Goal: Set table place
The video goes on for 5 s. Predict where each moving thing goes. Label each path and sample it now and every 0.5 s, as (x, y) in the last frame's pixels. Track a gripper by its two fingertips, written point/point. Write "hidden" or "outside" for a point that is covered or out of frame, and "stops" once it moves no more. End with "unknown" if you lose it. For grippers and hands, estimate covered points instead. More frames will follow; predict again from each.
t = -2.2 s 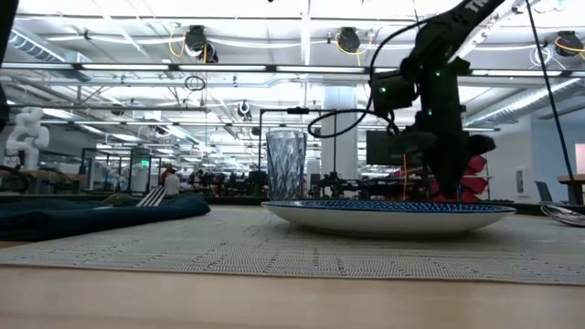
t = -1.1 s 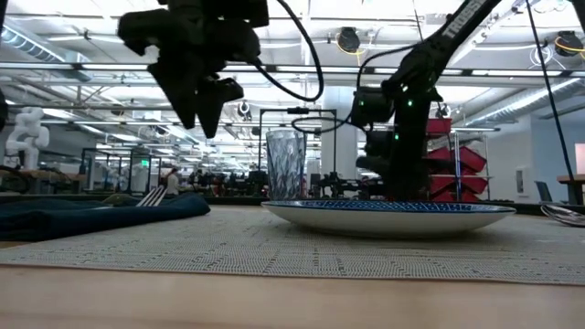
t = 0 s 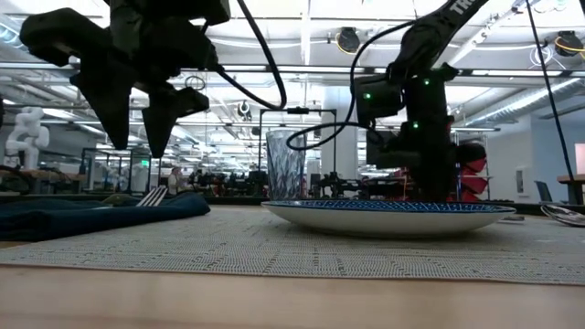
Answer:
silver table knife: (461, 216) (498, 220) (515, 221) (518, 222) (518, 223) (521, 224) (529, 226) (534, 229) stops
robot's left gripper: (156, 157)/(124, 148) (156, 157)/(124, 149) (132, 186)/(96, 180) (134, 188)/(99, 183) (136, 187)/(99, 181) (138, 186)/(101, 181) (138, 186)/(101, 181) (138, 186)/(101, 181) (138, 186)/(101, 181) (142, 185)/(106, 180) (147, 184)/(111, 179)
robot's right gripper: (439, 217)/(439, 217) (461, 216)/(461, 216) (460, 225)/(460, 225) (462, 189)/(462, 189) (465, 187)/(483, 188) (492, 225)/(503, 226) (529, 230)/(532, 231) (573, 237)/(576, 238) (564, 234)/(564, 234) (541, 220)/(541, 220) (527, 210)/(534, 211)

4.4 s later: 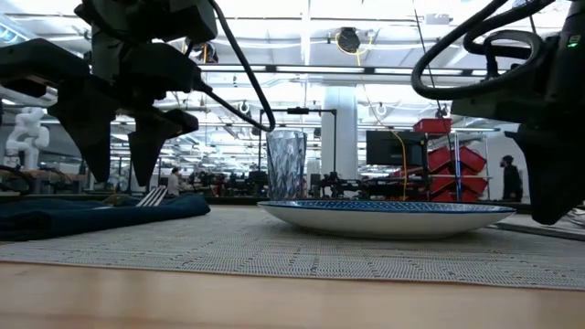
white plate with blue pattern: (386, 218) (386, 218) (378, 218) (354, 218) (357, 218) (365, 217) stops
robot's left gripper: (140, 186)/(104, 180) (143, 185)/(107, 180) (151, 183)/(116, 178) (152, 183)/(117, 178) (152, 183)/(117, 178) stops
robot's right gripper: (540, 221)/(540, 221) (549, 218)/(554, 218) (499, 211)/(500, 211) (463, 215)/(463, 215) (467, 235)/(467, 235) (475, 233)/(475, 233) (469, 222)/(469, 222) (456, 217)/(456, 217) (453, 212)/(453, 212) (467, 215)/(467, 215) (481, 217)/(481, 217)

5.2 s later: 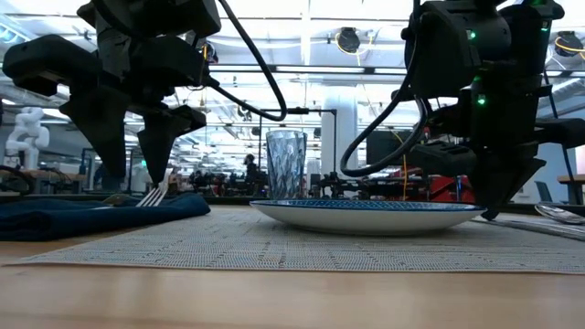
robot's left gripper: (156, 182)/(121, 177) (156, 182)/(121, 176) (156, 182)/(122, 176) (156, 182)/(121, 177) (143, 210)/(113, 211) (153, 208)/(125, 209) (192, 186)/(173, 190) (193, 87)/(186, 86) (183, 86)/(179, 84) (172, 131)/(167, 131) (171, 135)/(166, 136)
robot's right gripper: (488, 217)/(488, 217) (486, 217)/(486, 217) (485, 216)/(485, 216) (462, 176)/(462, 176) (435, 167)/(435, 167) (395, 154)/(395, 154) (362, 138)/(362, 138) (353, 124)/(353, 124) (343, 119)/(343, 119) (329, 114)/(327, 114) (296, 121)/(291, 117)

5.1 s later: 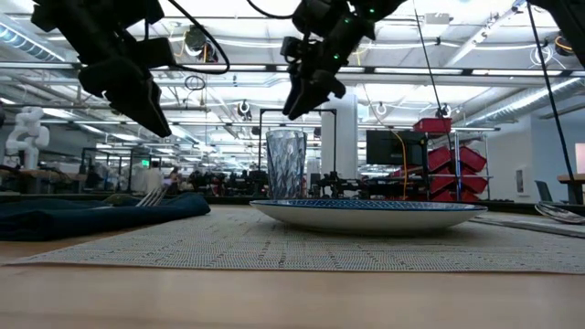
textured clear drinking glass: (286, 169) (286, 169) (286, 169) (288, 169) (300, 168) (324, 168) (348, 168) (371, 167) (395, 166) (418, 165) (426, 167)
robot's right gripper: (290, 120)/(285, 115) (290, 119)/(284, 116) (292, 138)/(286, 134) (292, 146)/(287, 142) (299, 150)/(299, 149) (334, 153)/(334, 153) (363, 144)/(363, 144) (360, 154)/(360, 154) (385, 151)/(385, 151) (426, 143)/(426, 143) (434, 143)/(434, 143)

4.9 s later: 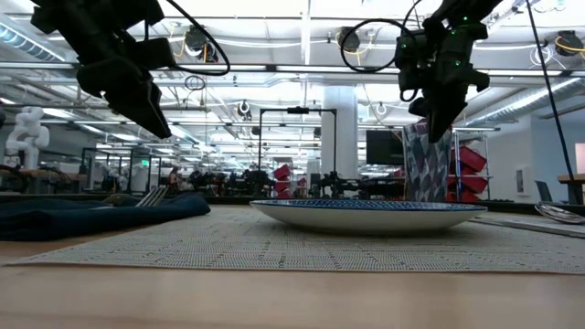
robot's left gripper: (171, 137)/(166, 137) (171, 137)/(166, 137) (171, 137)/(166, 137) (171, 137)/(166, 137) (171, 137)/(166, 137) (200, 62)/(199, 54) (188, 42)/(186, 34) (183, 69)/(180, 64) (181, 89)/(182, 87) (189, 92)/(183, 87) (188, 80)/(178, 74)
robot's right gripper: (434, 143)/(434, 143) (434, 142)/(432, 143) (435, 141)/(431, 143) (437, 126)/(431, 129) (426, 73)/(422, 76) outside (438, 30)/(431, 37) (426, 83)/(421, 87) (425, 102)/(422, 102) (442, 94)/(433, 97) (446, 114)/(440, 115)

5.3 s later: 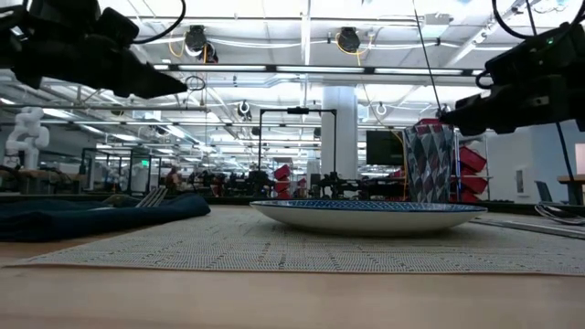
robot's left gripper: (188, 88)/(181, 84) (188, 99)/(184, 96) (171, 99)/(175, 99) (156, 86)/(158, 85) (153, 100)/(150, 95) stops
robot's right gripper: (445, 119)/(439, 120) (440, 132)/(436, 133) (438, 118)/(434, 118) stops

